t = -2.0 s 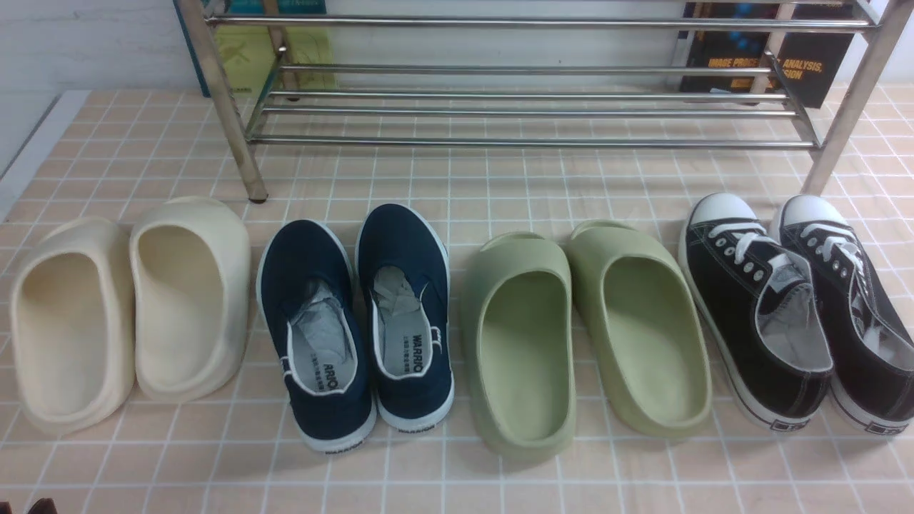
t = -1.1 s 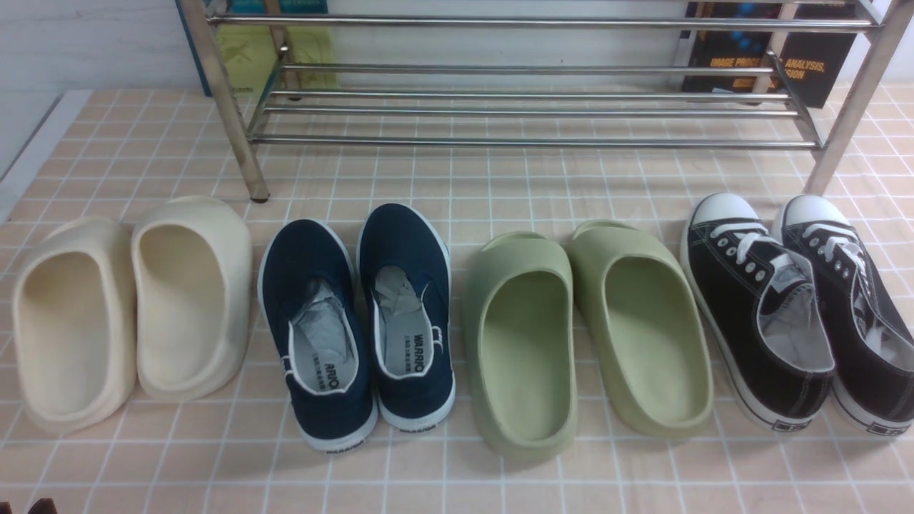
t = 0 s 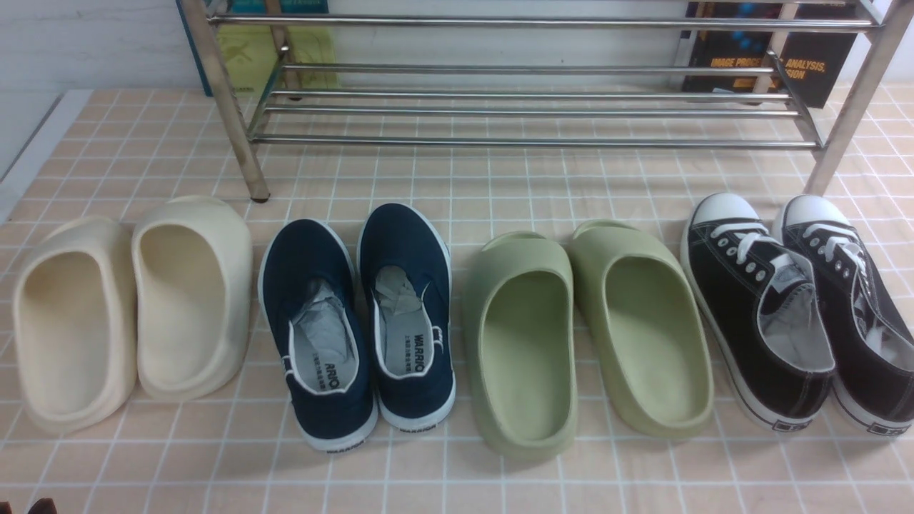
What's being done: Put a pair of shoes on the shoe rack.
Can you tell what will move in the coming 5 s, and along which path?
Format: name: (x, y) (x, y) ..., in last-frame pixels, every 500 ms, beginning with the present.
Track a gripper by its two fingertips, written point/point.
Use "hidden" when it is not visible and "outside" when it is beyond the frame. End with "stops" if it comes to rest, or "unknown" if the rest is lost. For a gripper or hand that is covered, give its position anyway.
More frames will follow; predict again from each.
robot's left gripper: outside/(36, 513) outside/(36, 513) (7, 512)/(47, 510) (82, 489)/(86, 468) (18, 350)/(34, 345) (65, 344)/(73, 345) (246, 347)/(312, 353) (299, 364)/(325, 363) (292, 348)/(317, 348) (288, 366)/(344, 361) (292, 402)/(344, 398)

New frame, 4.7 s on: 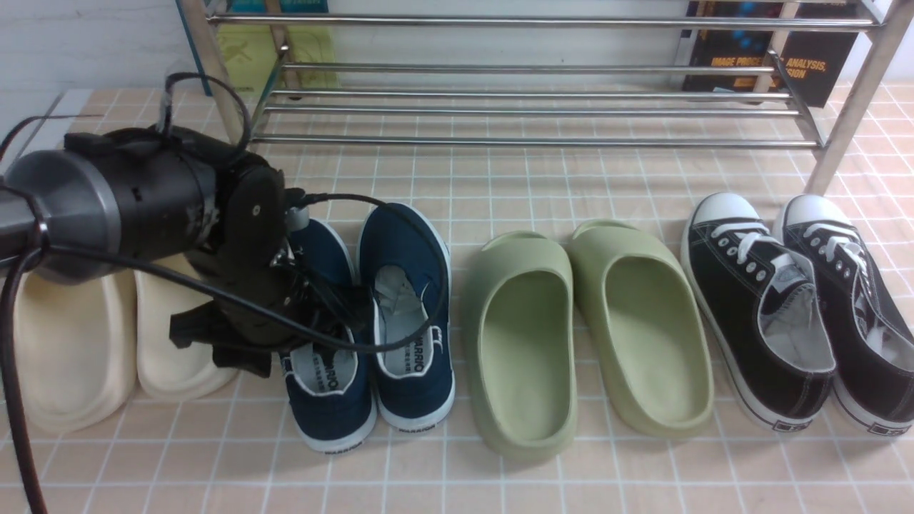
navy slip-on shoe: (317, 334) (306, 319) (322, 251) (335, 161) (341, 100) (346, 81) (344, 89) stops
navy slip-on shoe: (407, 317) (407, 317) (407, 317) (407, 317) (407, 317) (407, 317) (407, 317) (407, 317) (407, 317) (407, 298) (410, 206)
robot's left gripper: (302, 366)/(358, 359) (301, 397)/(333, 395) (301, 248)/(306, 248) (315, 169)/(320, 169) (349, 108)/(353, 107) (340, 83)/(366, 78) (252, 30)/(295, 31) (317, 246)/(358, 251) (373, 340)/(418, 347) (395, 374)/(408, 376) (374, 230)/(377, 230)

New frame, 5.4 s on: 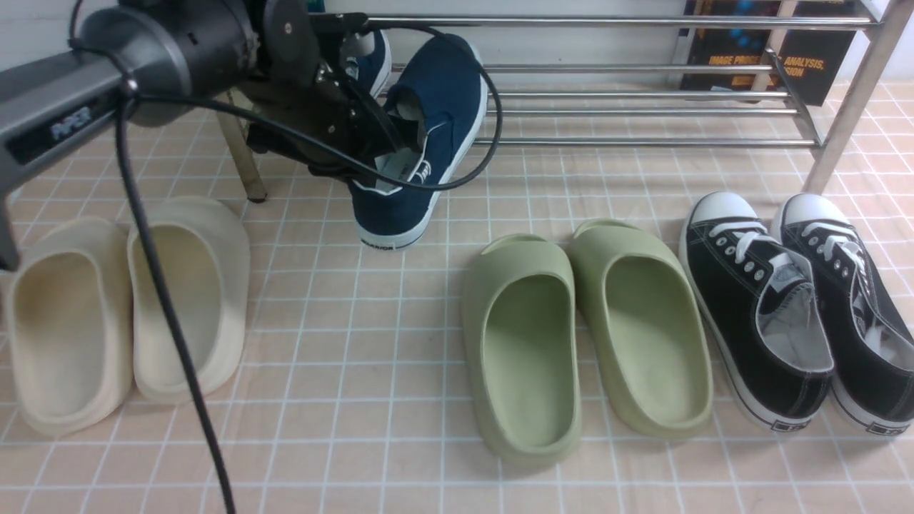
navy slip-on shoe: (420, 141) (417, 91) (404, 87) (407, 94) (410, 90) (419, 81) stops
robot's left gripper: (409, 168)/(412, 169) (419, 123)/(421, 123) (412, 93)/(429, 92) (337, 62)/(374, 66) (404, 174)/(407, 174) (423, 158)/(425, 158) (422, 119)/(425, 118) outside outside outside outside

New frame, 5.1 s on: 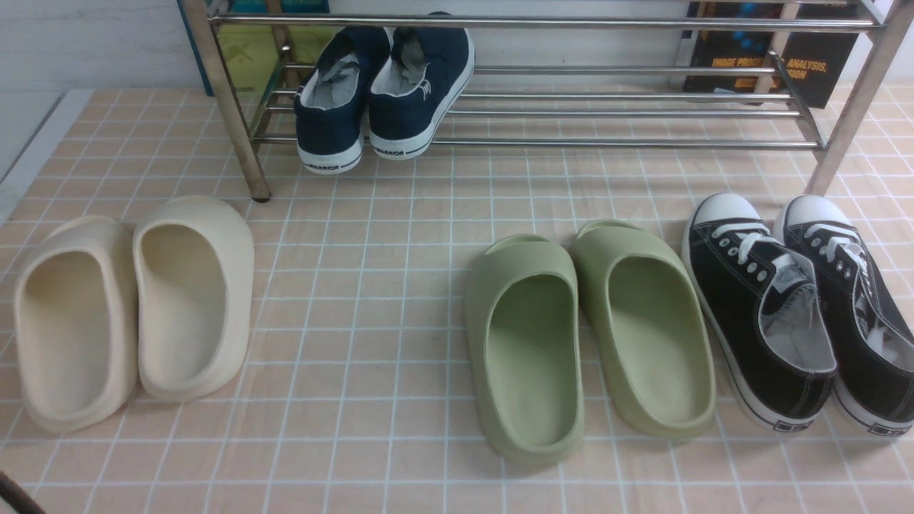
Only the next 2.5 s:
robot's left gripper: outside outside/(3, 459) (16, 512)/(20, 512) (14, 512)/(20, 513) outside/(0, 513) outside/(1, 513)

